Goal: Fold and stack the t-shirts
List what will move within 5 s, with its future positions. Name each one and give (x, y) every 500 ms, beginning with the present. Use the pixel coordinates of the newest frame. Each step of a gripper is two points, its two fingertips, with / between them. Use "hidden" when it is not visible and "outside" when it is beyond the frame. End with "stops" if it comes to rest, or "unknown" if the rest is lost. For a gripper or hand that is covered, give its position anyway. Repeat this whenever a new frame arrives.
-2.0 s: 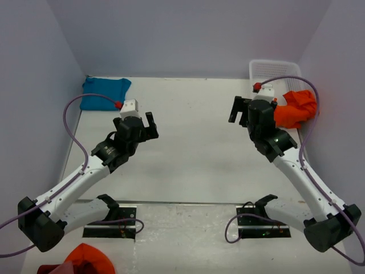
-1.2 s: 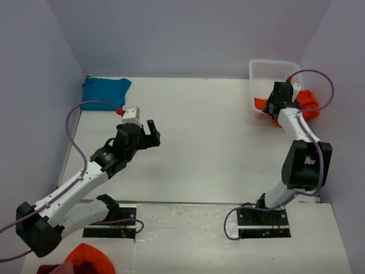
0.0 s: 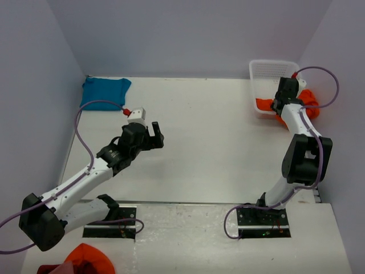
orange t-shirt: (294, 107) (278, 87) (233, 77) (185, 153) (184, 155) (184, 155) (184, 155) (185, 151) (184, 137) (181, 138) (180, 138)
robot's left gripper: (143, 138)/(163, 137) (145, 142)/(163, 141) (139, 138)/(159, 135) (132, 124)/(153, 119) (148, 138)/(167, 137) (155, 130)/(172, 129) (162, 130)/(172, 130) (172, 125)/(172, 125) (171, 99)/(171, 99) (170, 105)/(170, 105) (170, 106)/(170, 106)
robot's right gripper: (280, 109)/(280, 109) (278, 49)/(278, 49) outside (229, 78)/(240, 71) (209, 135)/(215, 134) (212, 140)/(219, 139) (213, 142)/(220, 141) (211, 144)/(219, 143) (209, 160)/(221, 160) (191, 157)/(201, 155) (191, 155)/(201, 154)

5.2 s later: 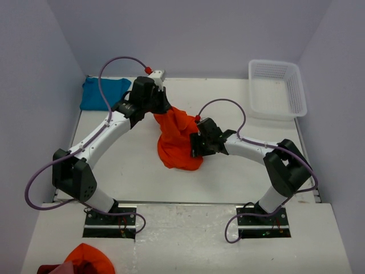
orange t-shirt: (180, 138) (182, 137) (185, 132) (191, 114) (174, 133) (135, 140) (159, 149) (170, 153) stops
robot's left gripper: (170, 106)/(170, 106) (170, 108)/(170, 108) (165, 100)/(165, 100) (143, 71)/(143, 71) (137, 91)/(137, 91) (153, 103)/(153, 103) (186, 111)/(187, 111) (162, 111)/(183, 116) (148, 133)/(163, 135) (147, 138)/(162, 139) (145, 145)/(160, 146)
robot's right gripper: (191, 155)/(201, 153) (194, 156)/(195, 156) (203, 128)/(203, 128) (241, 86)/(241, 86) (258, 104)/(258, 104) (245, 115)/(245, 115) (241, 120)/(241, 120) (217, 138)/(224, 136) (207, 148)/(212, 149) (204, 151)/(211, 152) (205, 152)/(205, 152)

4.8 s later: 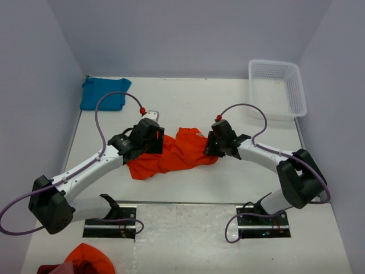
orange t-shirt: (170, 153) (172, 152) (184, 144) (187, 143) (190, 143) (192, 144) (181, 134) (221, 142) (207, 157) (239, 167) (209, 147)
robot's left gripper: (146, 145)/(161, 146) (141, 156)/(158, 156) (144, 170)/(154, 169) (157, 169)/(165, 169) (164, 167)/(172, 166) (165, 160)/(165, 160) (131, 124)/(131, 124) (144, 138)/(144, 138) (137, 165)/(137, 165) (166, 142)/(166, 142) (132, 137)/(152, 134)
robot's right gripper: (204, 153)/(209, 153) (204, 140)/(204, 140) (208, 108)/(208, 108) (209, 112)/(209, 112) (209, 112)/(209, 112) (216, 112)/(216, 112) (251, 93)/(251, 93) (284, 100)/(284, 100) (295, 107)/(295, 107) (285, 90)/(285, 90) (215, 94)/(215, 94)

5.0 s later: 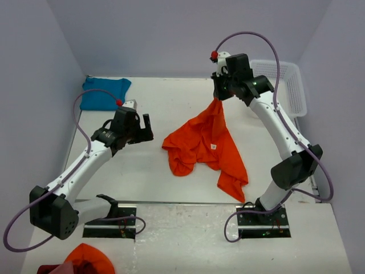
orange t-shirt: (209, 147) (211, 142) (210, 143) (210, 143) (210, 143) (210, 143) (210, 143) (210, 143) (210, 143) (210, 143) (199, 150)
robot's left gripper: (133, 138)/(152, 135) (167, 148)/(180, 151) (187, 160)/(194, 163) (192, 159)/(199, 162) (190, 158)/(195, 161) (192, 158)/(196, 160) (190, 152)/(194, 154) (189, 153)/(193, 154) (190, 156)/(192, 157) (190, 156)/(190, 156) (145, 131)/(145, 131)
robot's right gripper: (215, 93)/(215, 93) (216, 85)/(216, 85) (217, 90)/(217, 90) (220, 91)/(220, 91) (221, 92)/(221, 92) (220, 92)/(220, 92) (221, 92)/(221, 92) (221, 92)/(221, 92) (221, 92)/(221, 92) (222, 92)/(222, 92) (228, 94)/(228, 94)

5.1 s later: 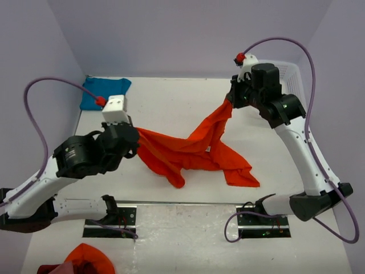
orange t-shirt: (198, 151) (190, 169) (190, 169) (190, 169) (190, 169) (190, 169) (190, 168) (191, 159) (188, 162) (188, 169) (188, 170)
robot's left gripper: (136, 130)/(136, 130) (142, 155)/(142, 155) (140, 152)/(140, 152) (141, 152)/(141, 152) (140, 152)/(140, 152) (139, 152)/(139, 152) (139, 153)/(139, 153) (139, 141)/(139, 141) (131, 133)/(131, 133) (134, 136)/(134, 136) (136, 139)/(136, 139)
robot's right gripper: (228, 96)/(228, 96) (205, 154)/(205, 154) (196, 151)/(210, 145) (190, 147)/(196, 144) (185, 148)/(191, 144) (189, 154)/(191, 152) (195, 146)/(195, 146) (227, 93)/(227, 93) (235, 116)/(235, 116) (209, 172)/(224, 167) (221, 181)/(227, 180)

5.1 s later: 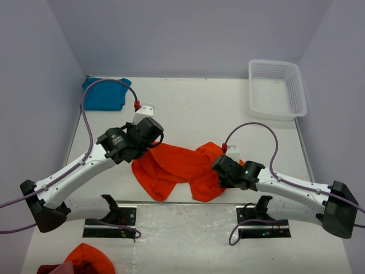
robot's left gripper: (137, 140)/(137, 140) (148, 150)/(148, 150) (147, 148)/(147, 148) (146, 148)/(146, 148) (145, 148)/(145, 148) (145, 149)/(145, 149) (143, 151)/(143, 151) (143, 148)/(143, 148) stops
robot's right gripper: (220, 182)/(227, 181) (214, 185)/(221, 185) (218, 192)/(218, 192) (186, 183)/(188, 183) (189, 184)/(199, 180) (181, 198)/(188, 194) (176, 197)/(183, 193) (181, 195)/(188, 192) (180, 197)/(186, 194) (180, 197)/(183, 195) (184, 196)/(184, 196)

